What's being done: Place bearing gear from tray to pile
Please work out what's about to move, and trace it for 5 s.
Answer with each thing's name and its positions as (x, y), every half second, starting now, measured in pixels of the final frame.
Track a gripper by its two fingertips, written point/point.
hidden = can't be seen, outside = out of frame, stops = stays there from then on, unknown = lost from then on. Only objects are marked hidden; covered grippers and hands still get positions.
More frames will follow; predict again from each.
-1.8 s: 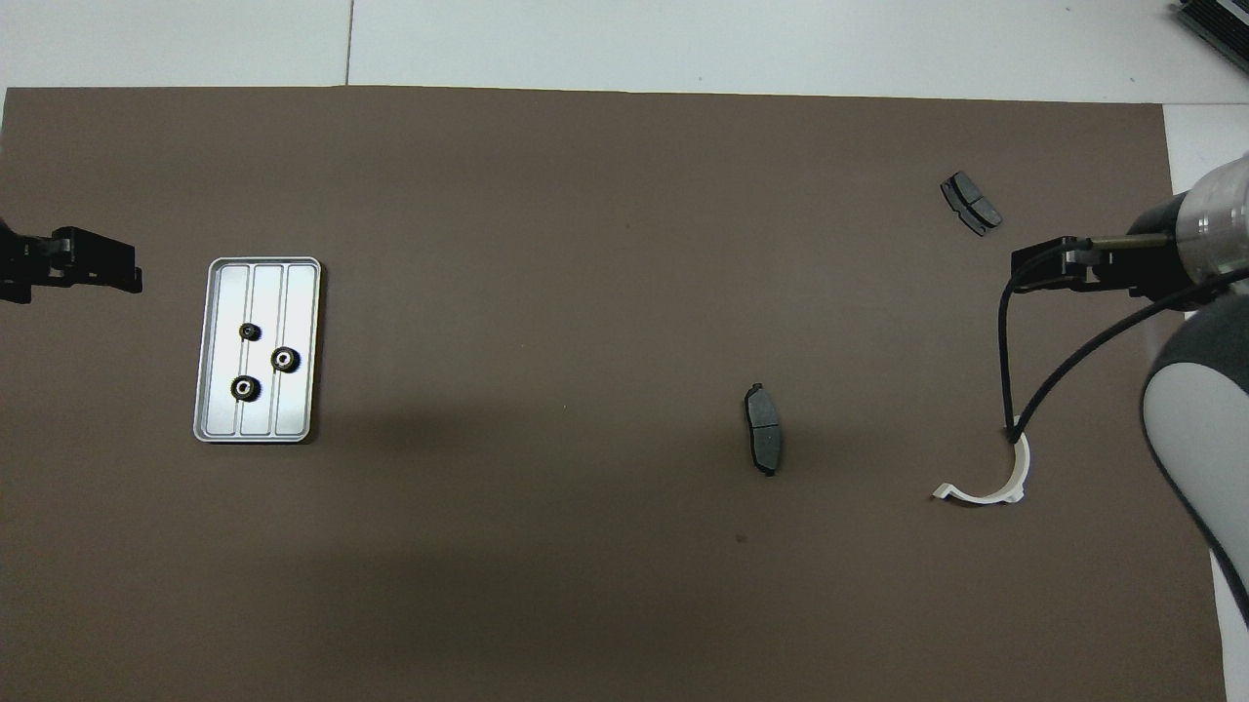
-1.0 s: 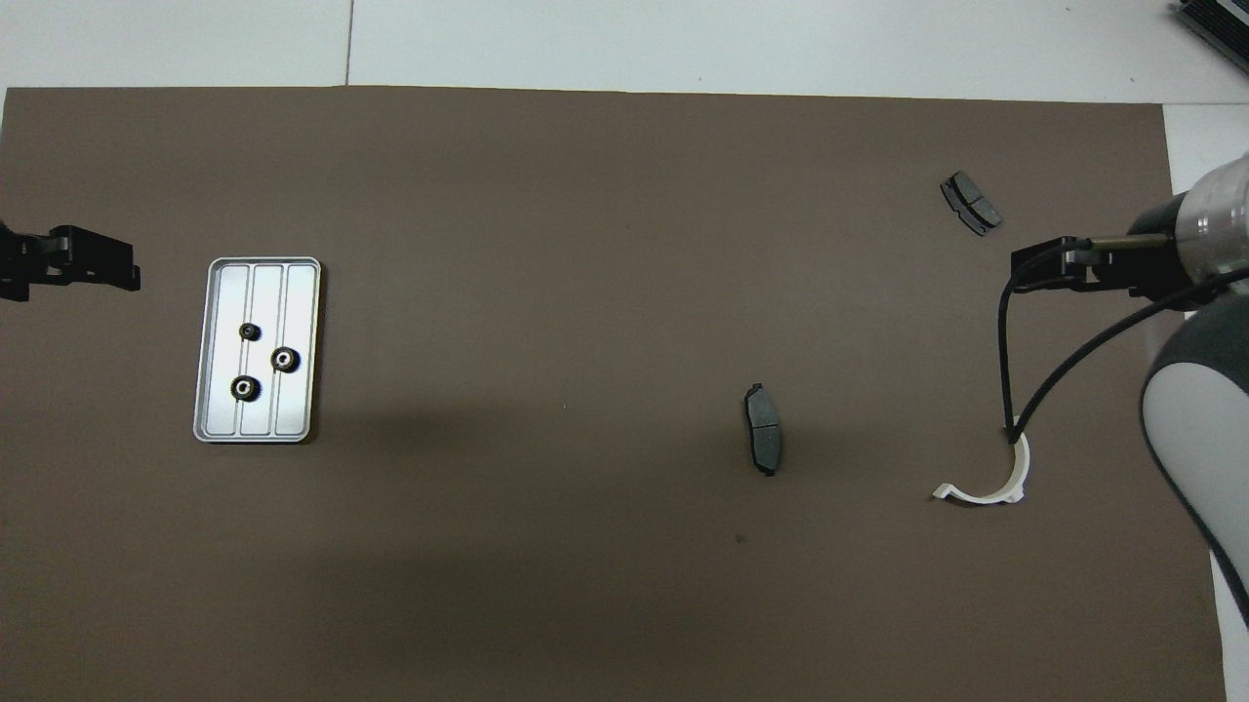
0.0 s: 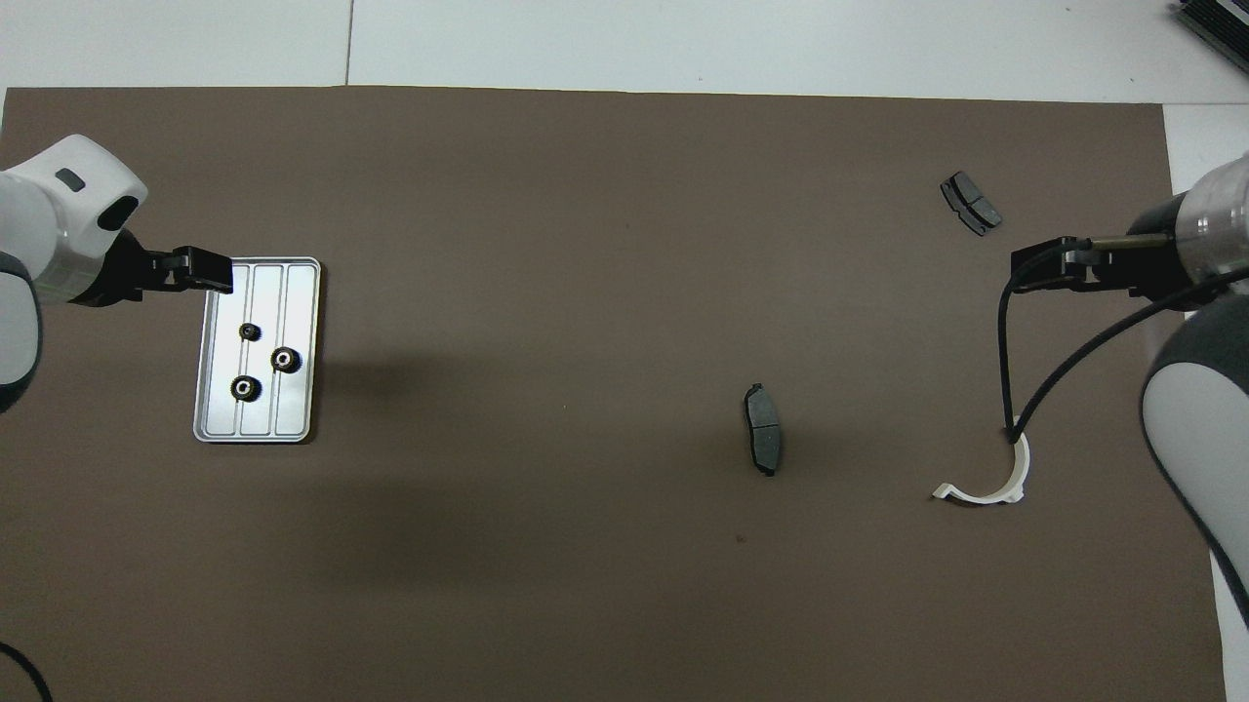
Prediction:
small black bearing gear: (250, 331) (250, 331) (250, 331) (250, 331) (250, 331) (250, 326) (282, 308) (454, 310) (548, 343) hidden hidden
robot's left gripper: (235, 285)/(153, 292) (255, 319)/(200, 324) (271, 317)/(228, 322) (267, 319)/(228, 324) (266, 325)/(238, 329) (258, 319)/(241, 321) (397, 289)/(381, 294) (500, 318)/(484, 325) (548, 339)/(532, 346) (577, 353)/(561, 359) (604, 369)/(587, 375)

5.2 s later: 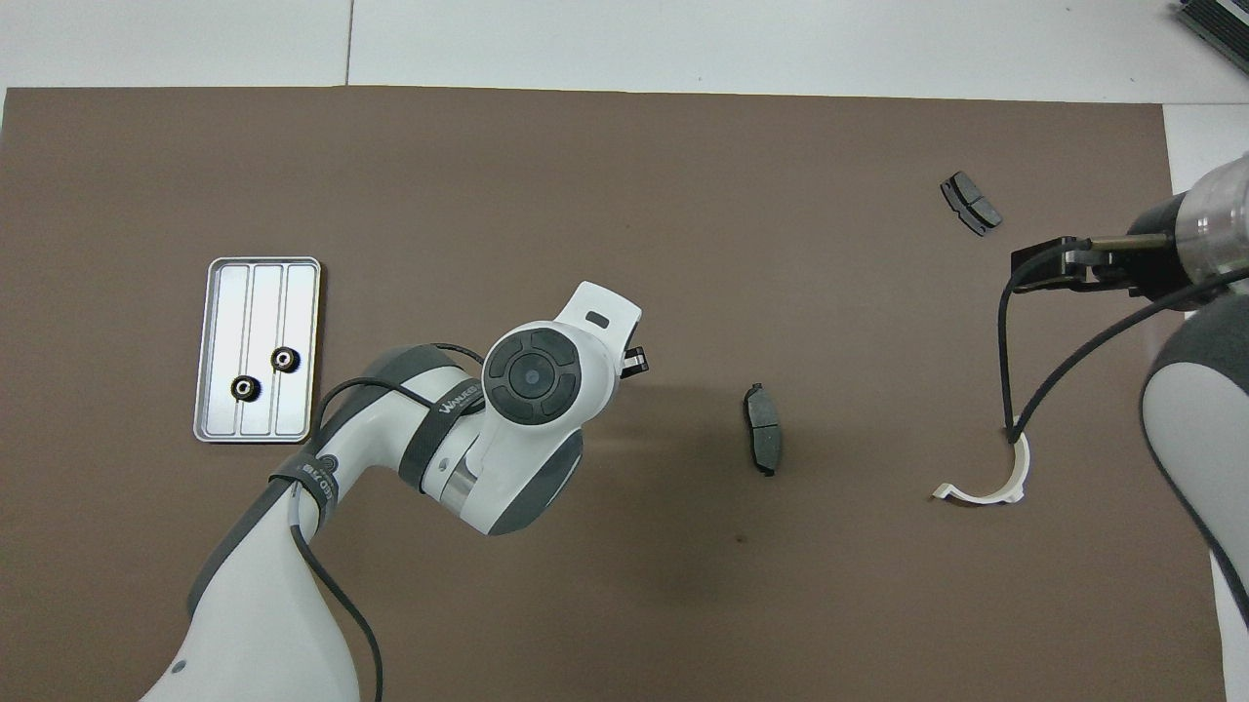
robot's left gripper: (610, 368)/(593, 373) (619, 367)/(602, 372) (630, 375)/(612, 380) (650, 369)/(589, 385) (544, 297)/(484, 317) (398, 279)/(335, 294) (353, 296)/(289, 308) (344, 295)/(279, 306) (328, 296)/(263, 305) (299, 298)/(233, 304) (280, 303)/(214, 308)
robot's right gripper: (1132, 282)/(1024, 279) (1132, 282)/(1024, 279) (1132, 282)/(1024, 279) (1132, 282)/(1024, 279) (1132, 282)/(1024, 279) (1132, 282)/(1024, 279) (1132, 282)/(1024, 279) (1132, 282)/(1023, 279) (1112, 288)/(1004, 288) (1022, 302)/(925, 295) (854, 336)/(757, 327)

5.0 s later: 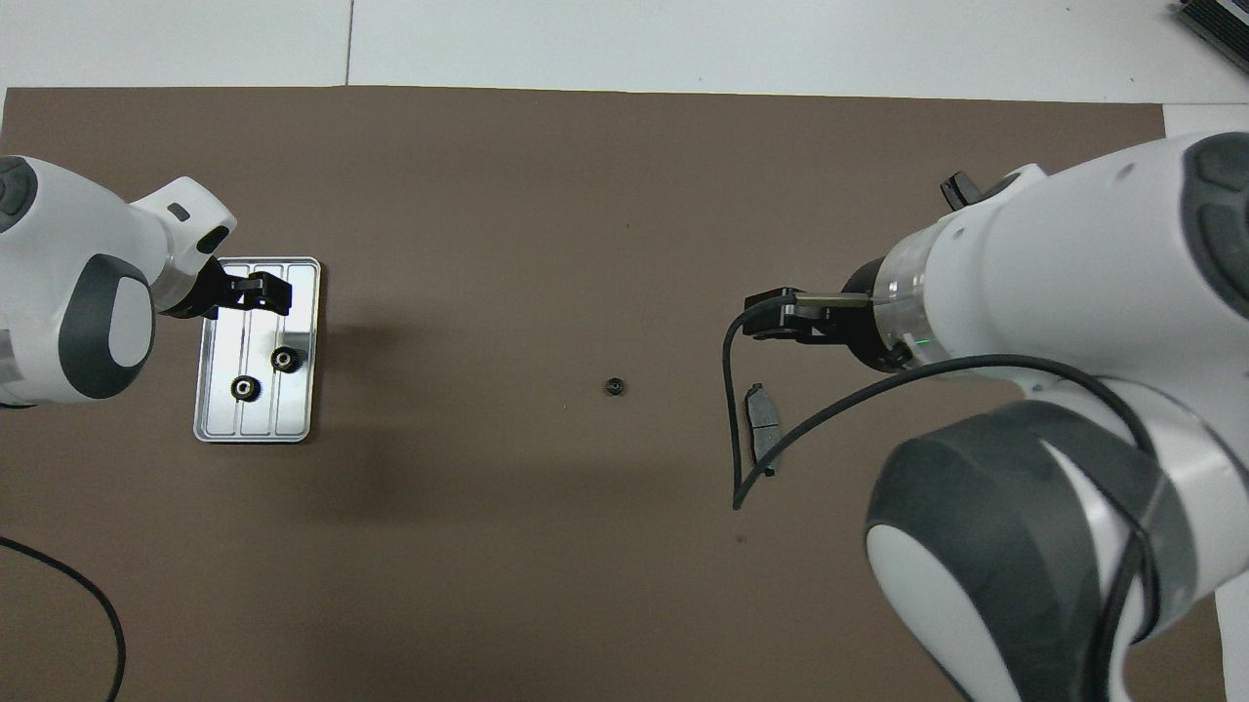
robot's left gripper: (280, 303)/(215, 308) (282, 312)/(217, 314) (293, 340)/(234, 338) (293, 345)/(234, 343) (294, 347)/(244, 345) stops
robot's right gripper: (862, 335)/(764, 325) (763, 357)/(679, 347) (724, 362)/(644, 351) (681, 358)/(610, 346) (660, 364)/(592, 351) (642, 373)/(577, 363) (648, 371)/(583, 362) (649, 377)/(586, 367) (644, 378)/(592, 370) (637, 381)/(593, 372) (629, 386)/(589, 377)

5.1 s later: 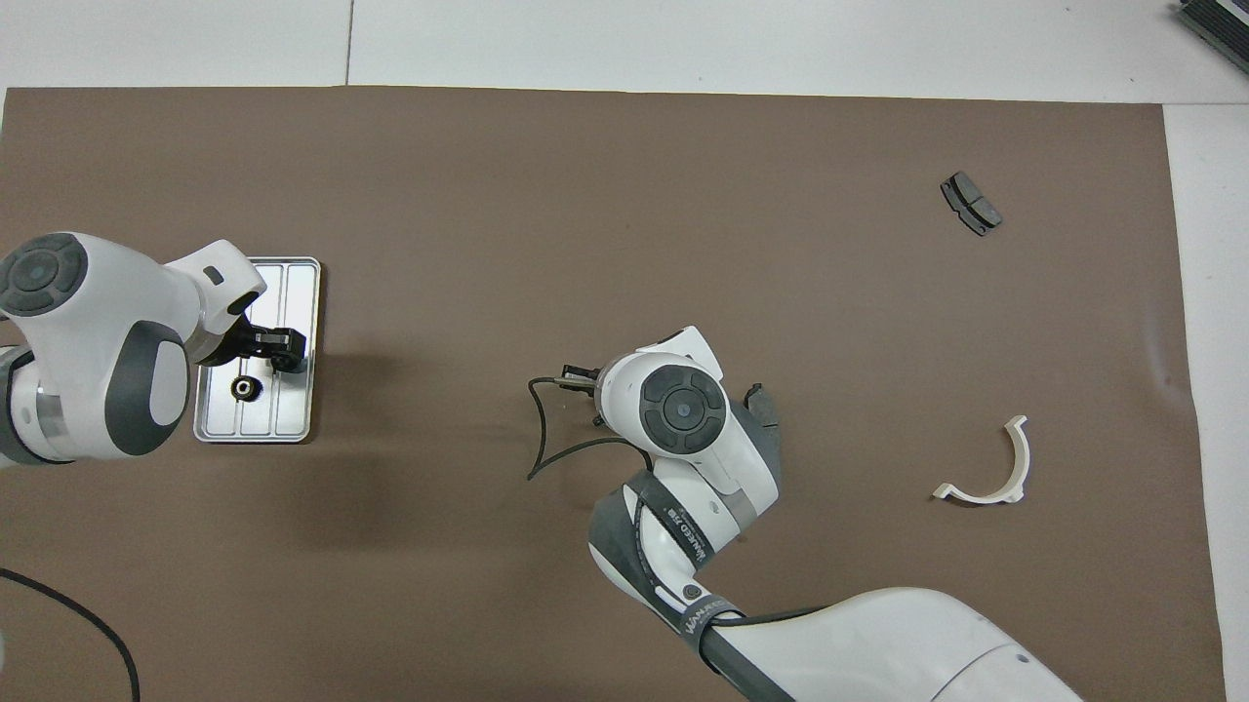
robot's right gripper: (629, 386)/(589, 377) (633, 385)/(596, 378) (634, 382)/(603, 377) (629, 378)/(609, 374) (644, 367)/(624, 363) (737, 332)/(715, 329) (775, 321)/(753, 320) (829, 310)/(807, 312) (844, 307)/(822, 309) (866, 302)/(844, 304) (890, 300)/(869, 305)

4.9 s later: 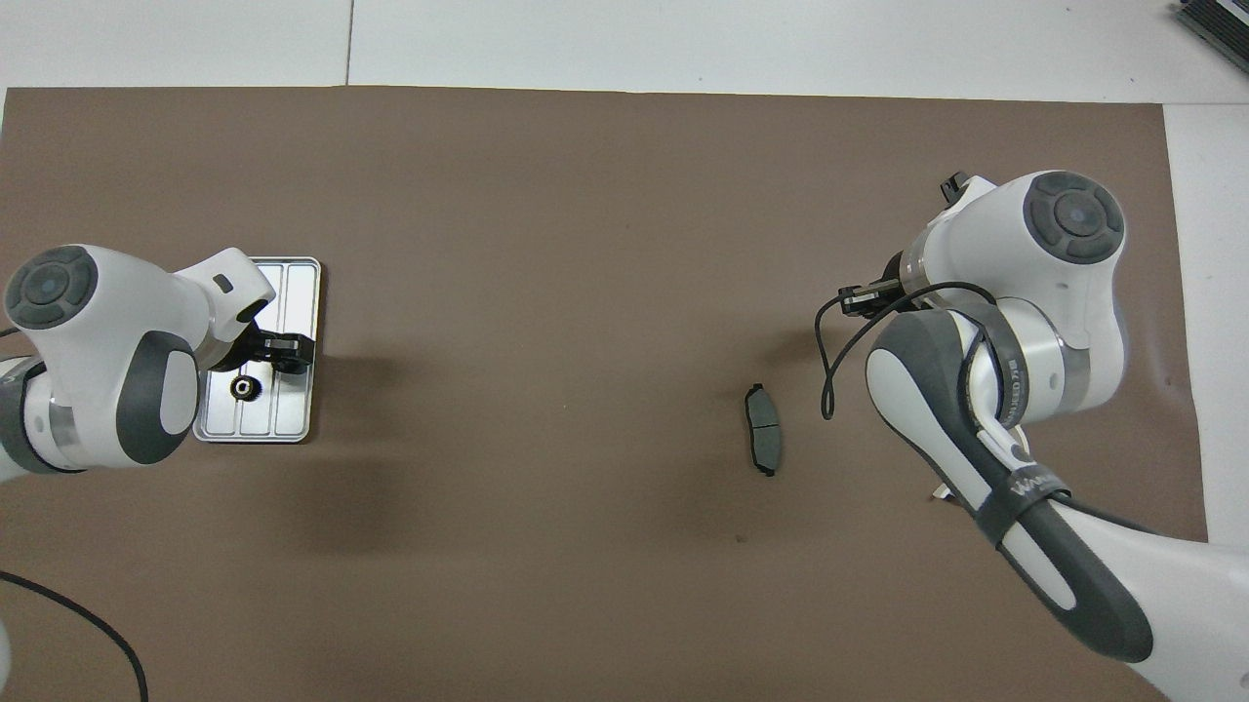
black bearing gear with metal centre: (285, 359) (285, 359) (285, 359) (285, 359) (287, 356) (328, 334) (400, 345) (461, 362) hidden hidden hidden
robot's left gripper: (303, 352)/(259, 350) (277, 345)/(231, 344) (290, 344)/(244, 343) (300, 349)/(262, 348) (293, 346)/(269, 345) (350, 322)/(326, 325) (459, 342)/(435, 348) (516, 363)/(492, 369) (569, 375)/(545, 382) (602, 389)/(577, 394) (609, 373)/(569, 382)
robot's right gripper: (880, 302)/(859, 306) (900, 299)/(879, 304) (909, 300)/(888, 304) (911, 302)/(890, 307) (923, 300)/(902, 305) (923, 303)/(903, 307) (950, 313)/(904, 327) (972, 307)/(906, 323) (1040, 318)/(956, 323) (1040, 342)/(949, 339) (1066, 341)/(970, 328)

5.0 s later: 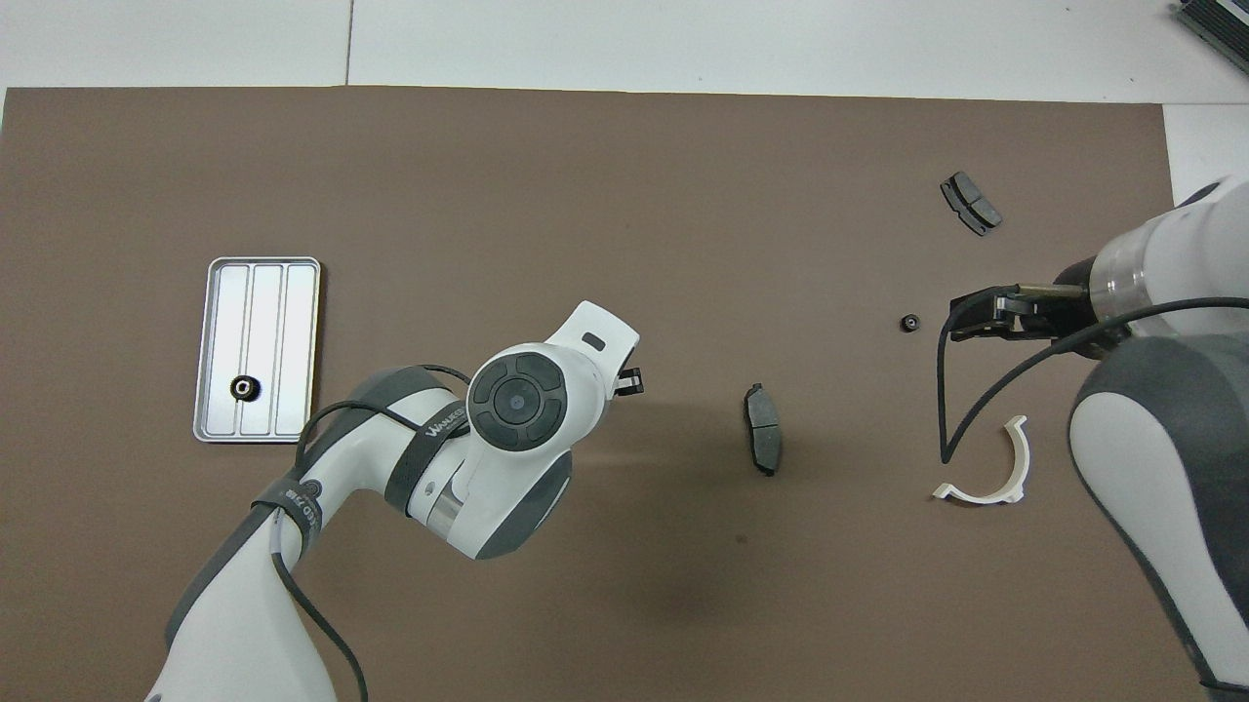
black bearing gear with metal centre: hidden (591, 394) (591, 394) (591, 394) hidden hidden hidden hidden hidden hidden (904, 353)
black bearing gear with metal centre: (244, 388) hidden (244, 388) (244, 388) (244, 388) (244, 388) (244, 388) (244, 388) (244, 388) (238, 374) (279, 343)
robot's left gripper: (608, 374)/(571, 382) (527, 319)/(476, 337) (323, 309)/(262, 322) (265, 350)/(192, 360) (279, 369)/(210, 376) (260, 377)/(200, 383) (258, 378)/(213, 382) (259, 374)/(220, 378) (254, 375)/(227, 378) (252, 366)/(226, 368) (302, 329)/(276, 334)
robot's right gripper: (1064, 343)/(969, 329) (998, 343)/(903, 325) (818, 343)/(733, 328) (705, 363)/(625, 352) (656, 379)/(580, 373) (628, 386)/(561, 382) (615, 382)/(578, 382) (609, 380)/(586, 380) (653, 349)/(628, 347) (796, 348)/(771, 345) (928, 342)/(903, 340)

